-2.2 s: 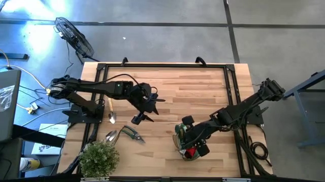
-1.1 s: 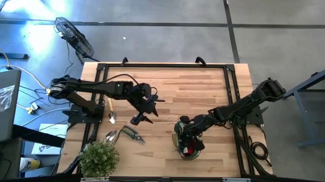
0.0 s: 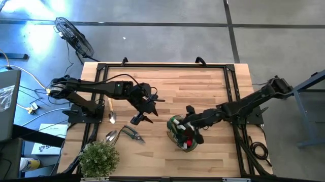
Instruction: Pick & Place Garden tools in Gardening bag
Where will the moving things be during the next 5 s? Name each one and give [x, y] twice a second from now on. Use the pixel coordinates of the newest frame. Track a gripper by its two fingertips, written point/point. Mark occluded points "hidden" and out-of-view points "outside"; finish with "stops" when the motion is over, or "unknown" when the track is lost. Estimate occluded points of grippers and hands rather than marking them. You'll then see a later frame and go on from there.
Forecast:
small wooden-handled trowel: [111, 110] [111, 110] [111, 110] [111, 110] [111, 110] [111, 110] [111, 110] [112, 111] [112, 110] [116, 105] [122, 98]
robot's left gripper: [158, 117]/[153, 123] [140, 111]/[138, 118] [128, 120]/[126, 126] [116, 101]/[119, 107] [104, 102]/[109, 107] [110, 107]/[115, 110] [106, 107]/[112, 110] [109, 108]/[115, 111] [111, 107]/[115, 109] [113, 103]/[114, 104] [122, 97]/[123, 98]
robot's right gripper: [179, 133]/[177, 126] [188, 134]/[185, 126] [185, 133]/[183, 125] [185, 134]/[183, 126] [184, 137]/[181, 129] stops

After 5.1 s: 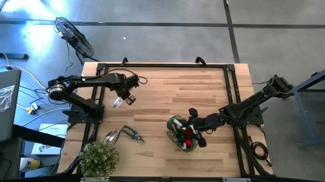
small wooden-handled trowel: [123, 96] [137, 87] [146, 94] [151, 99] [154, 102] [155, 102] [157, 102] stops
robot's left gripper: [124, 95]/[125, 96] [139, 86]/[140, 87] [150, 93]/[150, 95] [155, 99]/[154, 101] [156, 100]/[155, 102] [156, 100]/[155, 102] [160, 101]/[159, 103] stops
robot's right gripper: [182, 136]/[180, 128] [178, 119]/[179, 111] [176, 114]/[178, 106] [176, 115]/[177, 106] [175, 108]/[176, 99] [174, 101]/[175, 93] [174, 100]/[175, 92] [166, 103]/[168, 94] [165, 102]/[166, 94] [164, 101]/[165, 94] [162, 103]/[163, 95]

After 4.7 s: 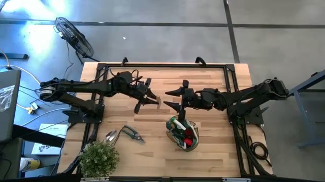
small wooden-handled trowel: [158, 103] [158, 102] [158, 102] [158, 102] [158, 102] [158, 102] [158, 102] [158, 103] [161, 104] [169, 109] [178, 116]
robot's left gripper: [160, 101]/[159, 103] [160, 101]/[160, 103] [160, 101]/[159, 103] [160, 101]/[159, 103] [160, 101]/[159, 103] [160, 102]/[159, 104] [160, 102]/[159, 104] [160, 101]/[158, 105] [160, 98]/[159, 103] [158, 93]/[158, 98] [154, 98]/[154, 102]
robot's right gripper: [164, 102]/[165, 94] [158, 104]/[159, 96] [154, 104]/[155, 96] [154, 105]/[156, 97] [154, 105]/[156, 97] [154, 103]/[156, 96] [155, 101]/[155, 98] [155, 103]/[155, 101] [157, 103]/[158, 100] [168, 108]/[168, 106] [174, 115]/[174, 112]

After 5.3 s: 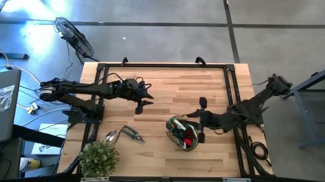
small wooden-handled trowel: [184, 120] [185, 128] [186, 137] [184, 136] [181, 133] [180, 132] [181, 130] [182, 129] [182, 128] [181, 130] [180, 135]
robot's right gripper: [182, 120]/[182, 118] [188, 140]/[187, 137] [185, 141]/[185, 138] [183, 136]/[182, 133] [179, 134]/[179, 131] [178, 132]/[178, 130] [181, 131]/[181, 129] [183, 127]/[183, 125] [183, 127]/[183, 125] [181, 130]/[181, 128] [180, 136]/[180, 134]

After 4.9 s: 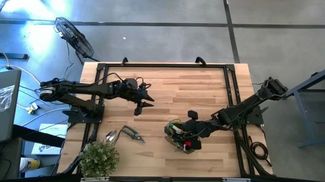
small wooden-handled trowel: [179, 134] [181, 138] [182, 140] [182, 141] [183, 142] stops
robot's left gripper: [154, 101]/[154, 106] [154, 102]/[154, 106] [154, 102]/[154, 106] [154, 103]/[154, 107] [154, 103]/[153, 107] [154, 103]/[153, 107] [154, 103]/[153, 107] [154, 103]/[153, 107] [147, 110]/[146, 114] [132, 112]/[132, 115] [128, 116]/[127, 120]
robot's right gripper: [180, 135]/[180, 133] [179, 142]/[179, 140] [180, 145]/[179, 142] [176, 147]/[175, 145] [177, 146]/[176, 144] [178, 147]/[176, 143] [177, 144]/[175, 140] [179, 140]/[177, 135] [184, 141]/[181, 136] [184, 138]/[182, 133] [184, 138]/[182, 133]

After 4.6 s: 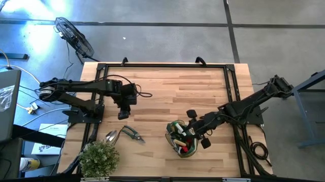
robot's left gripper: [130, 111]/[130, 114] [128, 117]/[127, 121] [129, 119]/[127, 123] [131, 120]/[129, 124] [131, 122]/[129, 125] [131, 124]/[129, 128] [130, 125]/[129, 129] [130, 127]/[129, 130] [130, 127]/[128, 131] [131, 129]/[129, 132] [130, 130]/[128, 134]

